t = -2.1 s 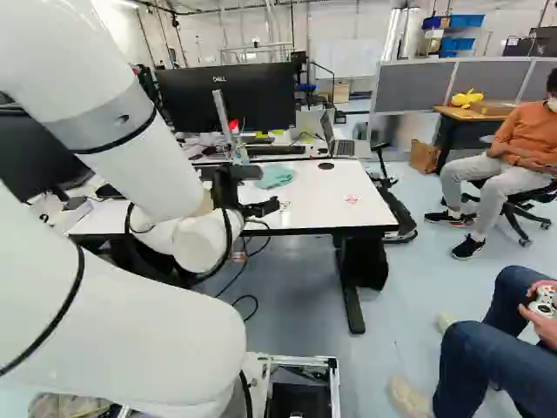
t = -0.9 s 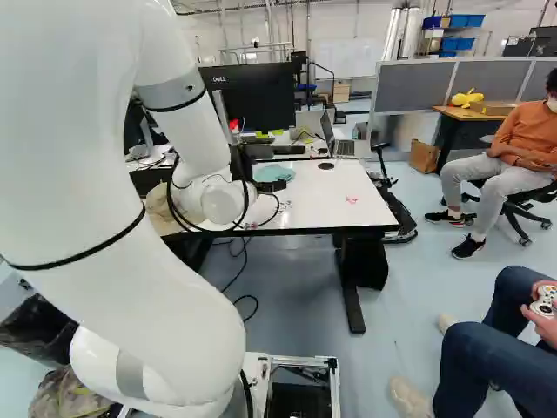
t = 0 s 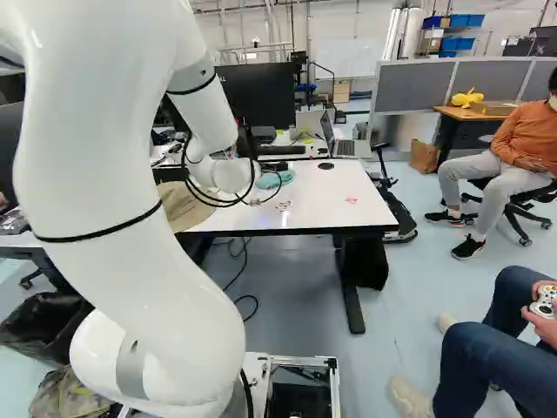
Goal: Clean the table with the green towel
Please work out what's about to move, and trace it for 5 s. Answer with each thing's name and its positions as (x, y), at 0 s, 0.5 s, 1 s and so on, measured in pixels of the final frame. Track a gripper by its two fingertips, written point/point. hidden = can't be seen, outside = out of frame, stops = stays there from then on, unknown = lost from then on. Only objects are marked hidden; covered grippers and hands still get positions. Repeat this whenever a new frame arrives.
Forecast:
robot's right gripper: (253, 167)/(285, 167) (255, 165)/(286, 165) (256, 164)/(287, 164) (260, 169)/(289, 169) (263, 173)/(291, 173) (266, 175)/(293, 175) (268, 175)/(292, 175) (278, 177)/(283, 177) (277, 173)/(281, 173) (269, 171)/(273, 171) (265, 175)/(270, 175)

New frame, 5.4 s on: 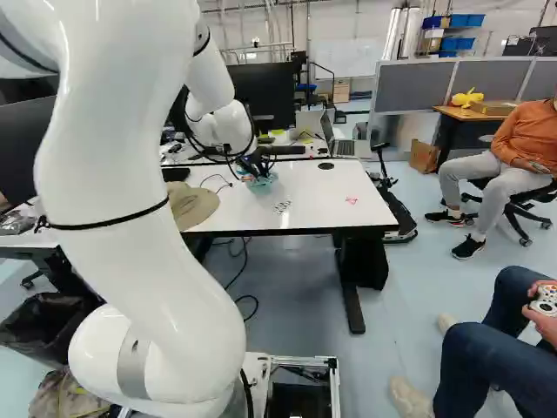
green towel: (259, 179) (255, 188) (253, 196) (258, 200) (259, 202) (259, 203) (259, 205) (259, 205) (261, 205) (269, 204) (280, 204)
robot's right gripper: (263, 180)/(268, 179) (257, 188)/(262, 188) (254, 195)/(259, 195) (259, 199)/(265, 199) (262, 201)/(267, 201) (261, 202)/(267, 202) (261, 207)/(266, 207) (261, 209)/(266, 209) (261, 208)/(266, 208) (271, 208)/(276, 209) (285, 206)/(290, 207)

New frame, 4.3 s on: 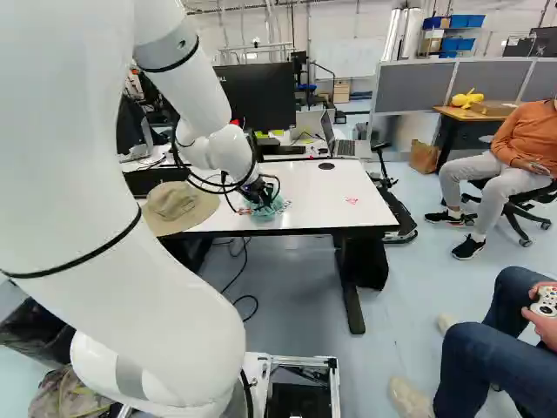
green towel: (265, 205) (276, 204) (283, 206) (275, 209) (275, 205) (279, 201) (285, 203) (276, 206) (269, 206) stops
robot's right gripper: (266, 208)/(271, 209) (279, 207)/(285, 207) (287, 208)/(292, 209) (275, 213)/(281, 214) (274, 208)/(279, 209) (283, 202)/(288, 203) (288, 205)/(294, 206) (277, 211)/(283, 211) (269, 208)/(275, 209) (273, 204)/(278, 204) (270, 204)/(276, 204)

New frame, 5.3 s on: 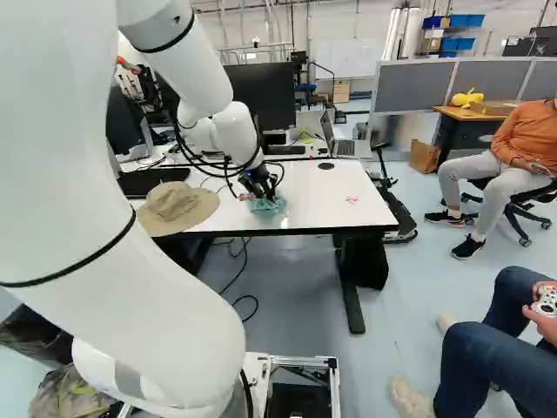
green towel: (267, 204) (261, 208) (260, 209) (273, 202) (290, 194) (306, 189) (323, 185) (338, 188) (345, 192) (344, 194) (342, 196)
robot's right gripper: (269, 204)/(275, 205) (263, 209)/(269, 210) (260, 210)/(266, 211) (274, 203)/(280, 204) (292, 194)/(297, 195) (307, 191)/(313, 192) (324, 185)/(329, 187) (340, 186)/(346, 187) (347, 190)/(352, 191) (346, 192)/(351, 193) (342, 199)/(347, 201)

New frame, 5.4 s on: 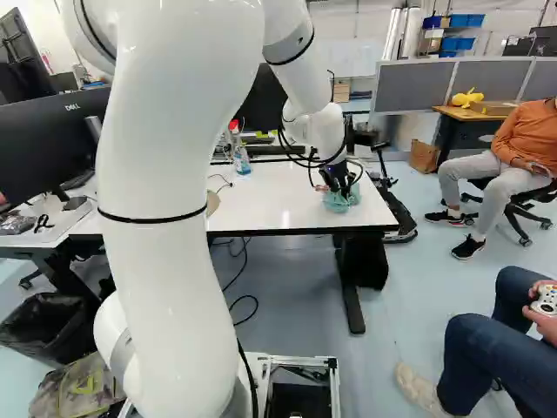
green towel: (341, 198) (344, 196) (348, 197) (347, 200) (341, 195) (352, 195) (348, 198) (344, 200) (341, 197) (332, 195) (319, 194)
robot's right gripper: (342, 199)/(347, 201) (344, 196)/(350, 198) (353, 198)/(358, 199) (348, 202)/(353, 204) (343, 197)/(348, 199) (353, 196)/(359, 198) (354, 201)/(360, 203) (343, 202)/(348, 204) (342, 197)/(347, 199) (336, 194)/(341, 196) (314, 198)/(319, 199)

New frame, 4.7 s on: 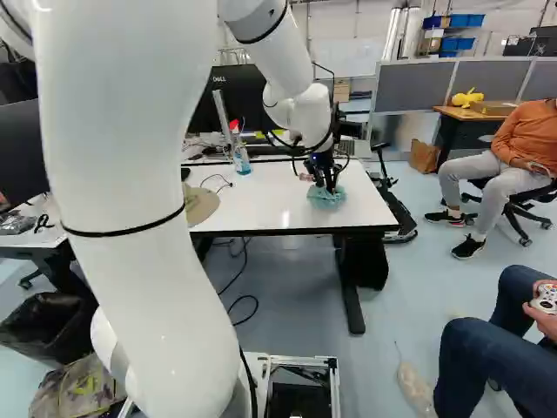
green towel: (326, 195) (314, 193) (307, 189) (307, 182) (306, 176) (303, 172) (296, 167) (293, 168) (291, 170) stops
robot's right gripper: (328, 195)/(333, 197) (310, 196)/(315, 198) (309, 189)/(314, 191) (309, 182)/(314, 183) (309, 176)/(313, 177) (304, 171)/(309, 172) (297, 166)/(302, 167) (290, 163)/(294, 163) (286, 160)/(293, 161) (277, 157)/(301, 160) (275, 156)/(303, 159)

